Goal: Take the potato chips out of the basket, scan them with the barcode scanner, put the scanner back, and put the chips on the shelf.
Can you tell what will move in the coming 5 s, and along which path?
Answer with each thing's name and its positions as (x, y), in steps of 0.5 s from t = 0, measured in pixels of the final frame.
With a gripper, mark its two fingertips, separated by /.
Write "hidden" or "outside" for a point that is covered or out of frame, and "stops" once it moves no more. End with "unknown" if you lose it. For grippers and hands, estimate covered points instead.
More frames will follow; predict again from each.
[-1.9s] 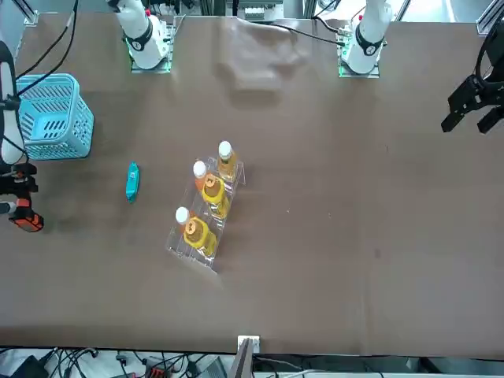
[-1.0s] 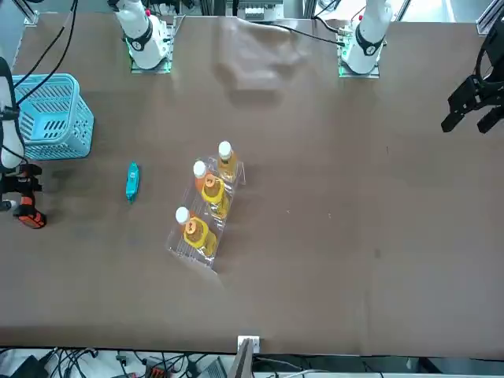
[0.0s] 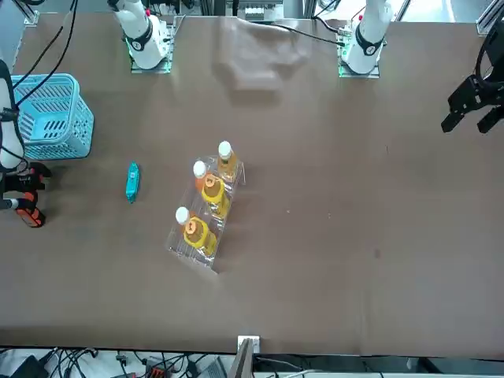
left gripper: (45, 186)/(21, 184) (46, 188)/(17, 186) (53, 187)/(17, 185) (79, 190)/(38, 188) (113, 195)/(73, 192) (134, 194)/(101, 190) (144, 187)/(116, 182) (146, 184)/(120, 179) (147, 183)/(121, 179) stops

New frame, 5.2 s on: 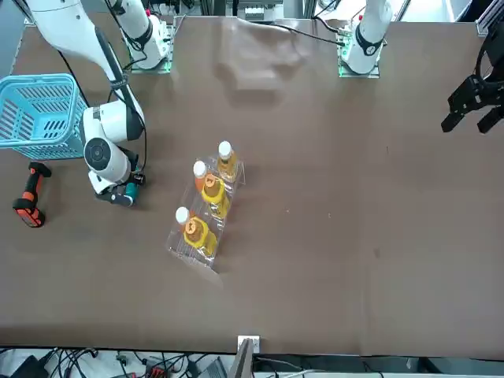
teal potato chips packet: (132, 182) (132, 183) (132, 184) (141, 187) (157, 189) (174, 191) (181, 191) (182, 192) (188, 198) stops
left gripper: (144, 181)/(126, 179) (141, 182)/(128, 179) (140, 184)/(128, 181) (150, 187)/(136, 183) (166, 189)/(152, 185) (183, 192)/(170, 187) (191, 194)/(177, 188) (191, 195)/(178, 190) (194, 197)/(179, 190) (181, 201)/(160, 191) (168, 205)/(142, 193)

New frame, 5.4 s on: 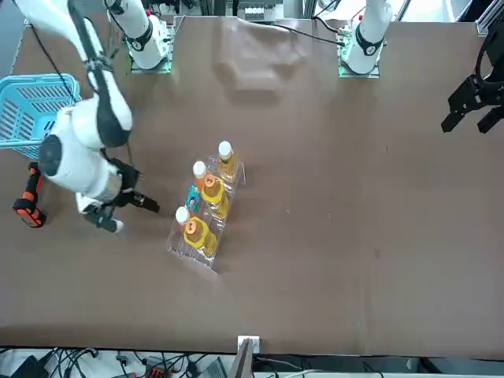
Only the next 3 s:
left gripper: (158, 209)/(128, 194) (114, 190)/(80, 180) (78, 163)/(46, 154) (63, 144)/(36, 136) (59, 135)/(30, 130) (65, 133)/(31, 130) (66, 131)/(33, 127)

